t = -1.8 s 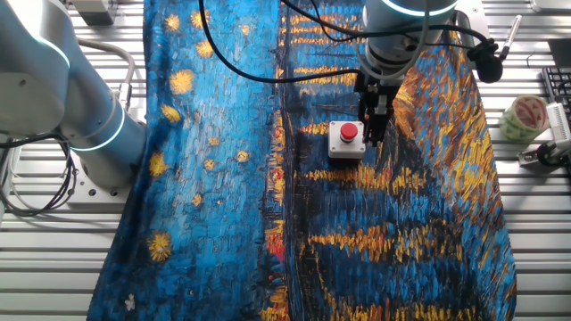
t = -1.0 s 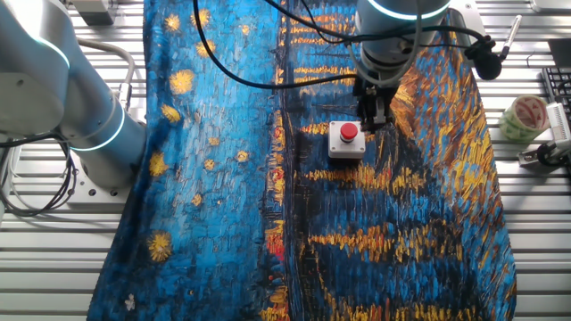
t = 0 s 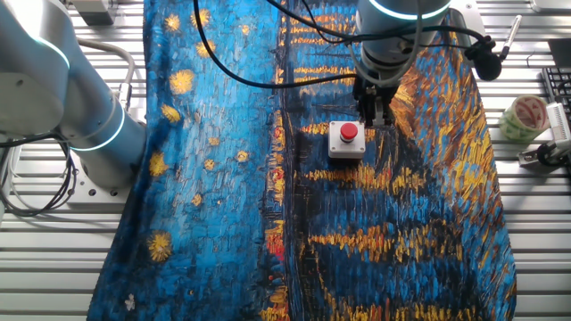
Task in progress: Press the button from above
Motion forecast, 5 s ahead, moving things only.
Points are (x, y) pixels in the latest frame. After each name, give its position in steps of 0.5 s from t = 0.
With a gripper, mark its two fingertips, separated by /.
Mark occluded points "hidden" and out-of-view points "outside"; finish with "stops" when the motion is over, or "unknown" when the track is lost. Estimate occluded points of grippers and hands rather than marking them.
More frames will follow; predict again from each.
gripper: (366, 121)/(366, 121) (365, 120)/(365, 120) (365, 119)/(365, 119) (354, 116)/(354, 116) (355, 116)/(355, 116) (353, 116)/(353, 116) (353, 120)/(353, 120) (353, 122)/(353, 122) (354, 123)/(354, 123) stops

